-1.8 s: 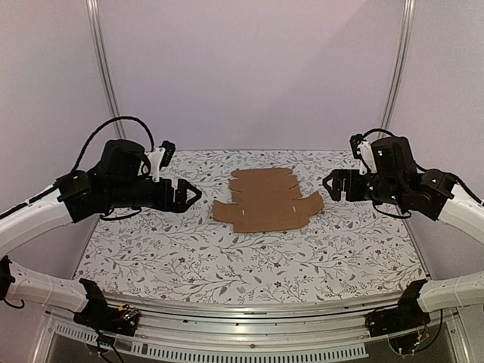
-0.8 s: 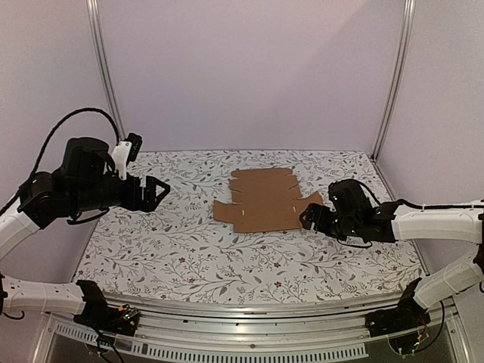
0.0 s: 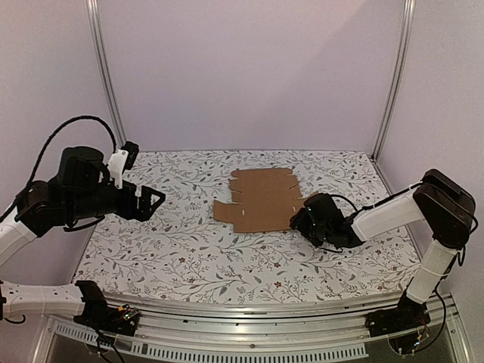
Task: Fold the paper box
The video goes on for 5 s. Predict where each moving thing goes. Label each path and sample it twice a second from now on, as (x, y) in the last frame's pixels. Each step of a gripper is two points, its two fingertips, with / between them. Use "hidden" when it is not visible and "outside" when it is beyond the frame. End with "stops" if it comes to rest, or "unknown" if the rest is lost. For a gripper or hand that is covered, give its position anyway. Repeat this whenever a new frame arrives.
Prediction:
brown cardboard box blank: (266, 201) (266, 201) (268, 197) (263, 197) (241, 219) (241, 239) (244, 244) (244, 245) (241, 244) (238, 243) (237, 242)
robot's right gripper: (292, 219)/(306, 230) (294, 221)/(301, 226) (301, 223)/(301, 223) (297, 216)/(297, 216) (285, 216)/(285, 216) (295, 228)/(295, 228) (293, 230)/(305, 230) (292, 254)/(307, 259) (279, 253)/(289, 263) (271, 252)/(278, 263) (272, 250)/(276, 259)

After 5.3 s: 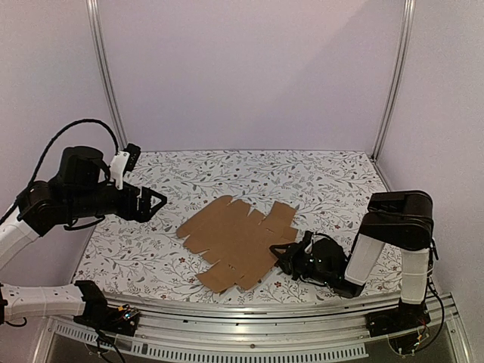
brown cardboard box blank: (236, 242) (235, 240) (229, 235) (237, 228) (254, 229) (269, 261) (273, 290) (272, 297) (265, 286) stops
robot's left gripper: (140, 192)/(166, 200) (140, 192)/(166, 200) (141, 192)/(167, 200) (141, 192)/(167, 199) (136, 183)/(160, 190) (127, 172)/(149, 179) (127, 169)/(149, 176) (141, 184)/(162, 191) (166, 214)/(186, 219) (185, 229)/(202, 236) (196, 240)/(208, 248)
robot's right gripper: (271, 249)/(272, 254) (273, 252)/(273, 252) (267, 238)/(267, 238) (273, 208)/(273, 208) (286, 208)/(286, 208) (311, 230)/(311, 230) (311, 266)/(311, 266) (288, 260)/(288, 260) (274, 243)/(274, 243) (265, 243)/(265, 243) (266, 244)/(266, 244)

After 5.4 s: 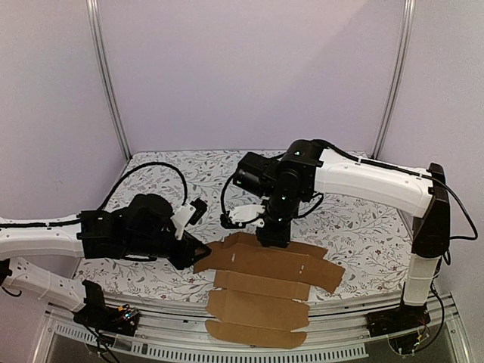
brown cardboard box blank: (263, 285) (262, 285) (262, 282) (260, 281) (260, 281) (257, 282) (257, 281) (255, 279) (253, 276) (251, 273) (249, 271)
robot's left gripper: (203, 247)/(210, 252) (206, 250)/(206, 250) (203, 250)/(204, 251) (203, 250)/(203, 250) (203, 249)/(203, 249) (194, 240)/(205, 249) (197, 212)/(199, 213) (212, 217)/(212, 217) (223, 228)/(223, 228) (231, 230)/(231, 230) (234, 227)/(234, 227)
robot's right gripper: (264, 246)/(264, 246) (263, 247)/(263, 244) (274, 241)/(277, 232) (281, 246)/(284, 237) (287, 243)/(287, 240) (285, 245)/(285, 245) (286, 245)/(286, 245) (285, 243)/(285, 243) (282, 240)/(282, 240) (279, 240)/(279, 240) (278, 241)/(278, 241)

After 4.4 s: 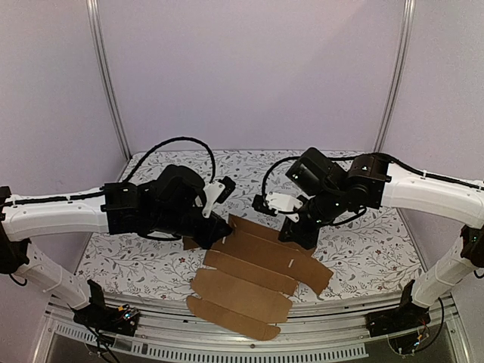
brown cardboard box blank: (251, 273) (249, 271) (248, 271) (246, 270) (242, 270) (242, 269) (243, 268) (244, 268) (247, 271) (248, 277) (246, 280)
robot's left gripper: (231, 231)/(231, 231) (234, 226)/(234, 226) (216, 233)/(216, 233) (196, 242)/(197, 242) (196, 242)/(196, 242) (202, 249)/(202, 249) (214, 252)/(214, 252) (208, 248)/(208, 248) (186, 230)/(186, 230) (170, 232)/(170, 232) (176, 235)/(176, 235)
robot's right gripper: (280, 240)/(280, 240) (278, 242)/(278, 241) (277, 237)/(277, 237) (277, 237)/(277, 237) (272, 240)/(272, 240) (273, 239)/(273, 239) (272, 239)/(272, 238) (273, 237)/(273, 237) (276, 236)/(276, 236) (269, 238)/(269, 238) (265, 243)/(265, 243)

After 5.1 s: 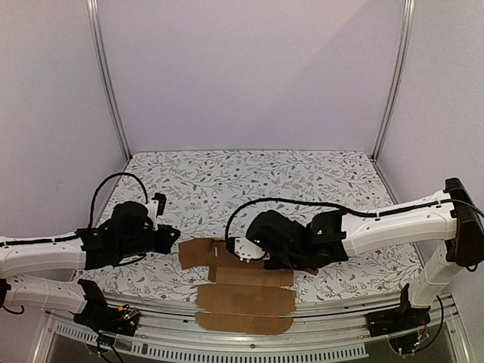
robot's left gripper: (179, 233)/(179, 233) (181, 231)/(181, 231) (172, 223)/(172, 223) (189, 234)/(189, 234) (197, 240)/(197, 240) (199, 247)/(199, 247) (196, 253)/(196, 253) (196, 258)/(196, 258) (196, 263)/(198, 264) (195, 264)/(198, 266) (196, 267)/(201, 269)
robot's right gripper: (263, 241)/(263, 241) (263, 232)/(263, 232) (262, 238)/(262, 238) (260, 242)/(260, 242) (260, 243)/(260, 243) (257, 250)/(257, 250) (257, 249)/(257, 249) (255, 250)/(255, 250) stops

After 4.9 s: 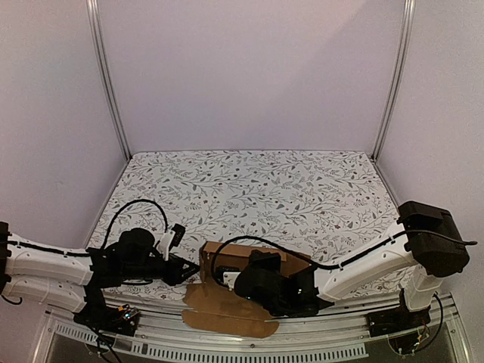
brown cardboard box blank: (243, 287) (243, 287) (243, 287) (243, 287) (243, 286) (240, 287) (238, 288) (236, 289) (233, 290) (242, 281) (250, 285)
robot's left gripper: (195, 267)/(200, 269) (197, 264)/(205, 268) (196, 260)/(208, 266) (196, 259)/(210, 267) (197, 261)/(212, 269) (200, 261)/(212, 267) (201, 262)/(207, 265) (199, 261)/(201, 262) (204, 253)/(206, 253) (220, 236)/(221, 236) (241, 246)/(242, 246)
robot's right gripper: (254, 252)/(254, 252) (253, 253)/(253, 253) (253, 253)/(253, 253) (252, 252)/(252, 252) (254, 252)/(254, 252) (252, 256)/(252, 256) (249, 263)/(249, 263) (242, 272)/(243, 266) (228, 279)/(237, 251) (241, 243)/(259, 216) (266, 226)/(268, 224)

